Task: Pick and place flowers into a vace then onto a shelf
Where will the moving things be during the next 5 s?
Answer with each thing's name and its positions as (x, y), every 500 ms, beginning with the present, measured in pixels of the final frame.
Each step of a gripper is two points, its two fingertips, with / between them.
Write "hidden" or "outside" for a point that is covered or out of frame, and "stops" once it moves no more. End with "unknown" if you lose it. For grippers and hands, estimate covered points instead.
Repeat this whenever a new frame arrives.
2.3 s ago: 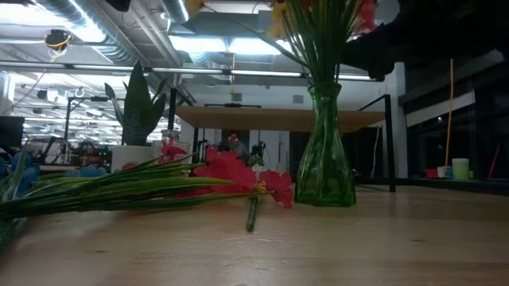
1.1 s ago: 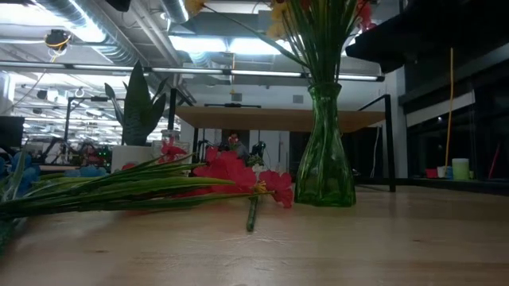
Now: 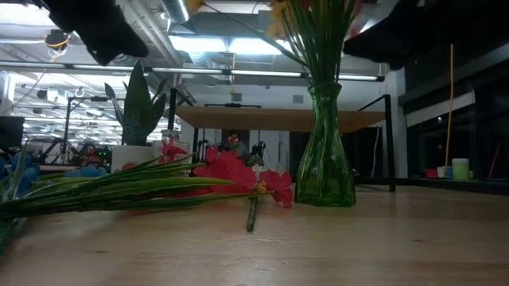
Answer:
robot's left gripper: (147, 53)/(147, 53) (114, 64)/(114, 64) (89, 93)/(90, 92) (112, 123)/(113, 121) (124, 140)/(134, 128) (106, 162)/(116, 152) (100, 160)/(112, 148) (98, 160)/(112, 147) (87, 211)/(100, 208) (96, 213)/(113, 210) (101, 212)/(117, 210)
robot's right gripper: (343, 40)/(342, 44) (349, 26)/(349, 26) (352, 42)/(352, 42) (352, 42)/(352, 42) (356, 40)/(356, 40) stops

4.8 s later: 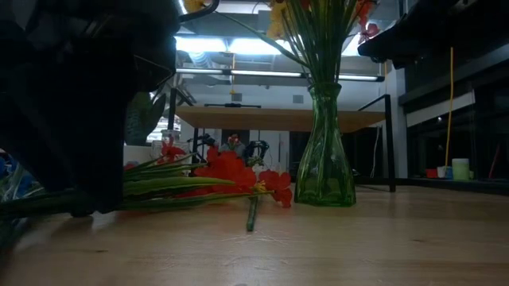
red flower bunch: (159, 186) (167, 185) (162, 138) (148, 87) (133, 35) (128, 4) (139, 6) (152, 8) (168, 11) (181, 16) (191, 22)
robot's left gripper: (102, 211)/(123, 208) (104, 212)/(107, 212) (82, 135)/(83, 134) (37, 63)/(38, 62) (88, 24)/(89, 23) (148, 4)/(149, 4) (156, 21)/(157, 21) (162, 17)/(162, 17) outside (187, 27)/(188, 26) (196, 38)/(196, 37)
robot's right gripper: (358, 43)/(358, 44) (358, 43)/(358, 44) (359, 43)/(358, 44) (361, 43)/(360, 44) (361, 43)/(360, 43) (359, 33)/(358, 33) (359, 31)/(359, 32) (356, 17)/(356, 18) stops

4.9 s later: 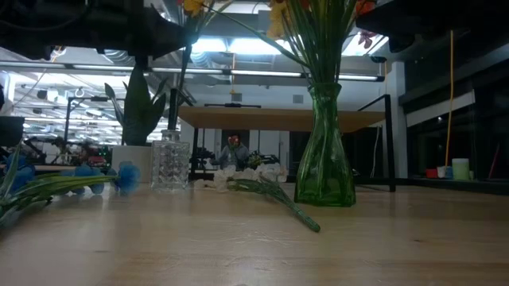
red flower bunch: (192, 20) (186, 30) (189, 43) (192, 56) (208, 70) stops
robot's left gripper: (196, 36)/(196, 36) (187, 49)/(187, 49) (191, 69)/(191, 69) (191, 82)/(191, 81) (190, 90)/(191, 87) (183, 71)/(186, 65) (164, 45)/(166, 42) (150, 28)/(150, 27) (106, 55)/(106, 55) outside (69, 77)/(70, 77)
robot's right gripper: (356, 15)/(356, 15) (356, 15)/(356, 16) (356, 16)/(356, 16) (356, 15)/(356, 16) (358, 21)/(357, 22) (358, 23)/(357, 24) (359, 30)/(359, 30) (360, 35)/(360, 35) (359, 34)/(358, 34) (387, 33)/(386, 34) (406, 62)/(404, 62)

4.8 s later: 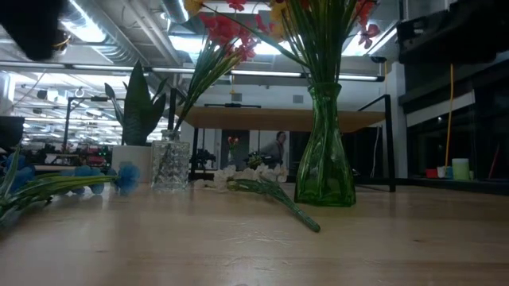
blue flower bunch: (52, 186) (52, 186) (52, 186) (52, 186) (52, 186) (68, 186) (85, 186) (89, 186) stops
robot's left gripper: (36, 59)/(36, 58) (61, 91)/(67, 90) (26, 102)/(68, 96) outside/(32, 178) outside/(33, 215) outside/(16, 233) outside outside outside outside/(3, 193) outside/(17, 223)
robot's right gripper: (402, 51)/(400, 51) (417, 60)/(415, 60) (417, 54)/(415, 55) (417, 54)/(415, 55) (417, 54)/(416, 55) (426, 52)/(423, 52) stops

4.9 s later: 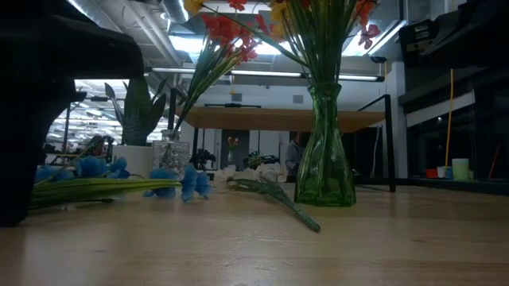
blue flower bunch: (89, 186) (92, 186) (93, 187) hidden hidden hidden hidden (130, 2) (193, 2) hidden hidden
robot's left gripper: outside/(16, 220) outside/(31, 218) (6, 230)/(16, 231) outside outside outside outside outside outside outside outside

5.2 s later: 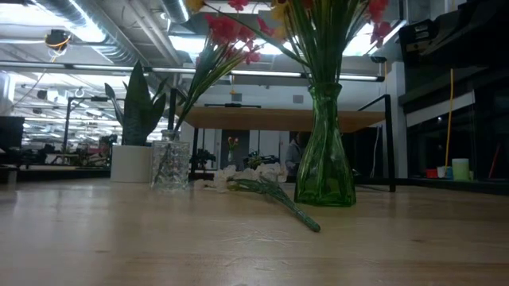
red flower bunch: (211, 69) (211, 69) (211, 69) (210, 69) (210, 69) (211, 70) (211, 72) (210, 77) (204, 82) stops
blue flower bunch: hidden hidden (172, 10) (175, 12) (177, 15) (183, 21) (194, 34) (202, 53) (208, 67) (211, 73) (207, 72)
robot's left gripper: outside outside outside (187, 25)/(187, 25) (188, 34)/(188, 34) (180, 34)/(180, 33) (190, 54)/(190, 54) (193, 76)/(193, 76) (194, 91)/(194, 91) (193, 101)/(193, 100) (190, 105)/(191, 100)
robot's right gripper: (425, 52)/(423, 52) (425, 52)/(423, 52) (425, 51)/(423, 51) (424, 50)/(422, 50) (424, 48)/(422, 49) (421, 40)/(419, 41) stops

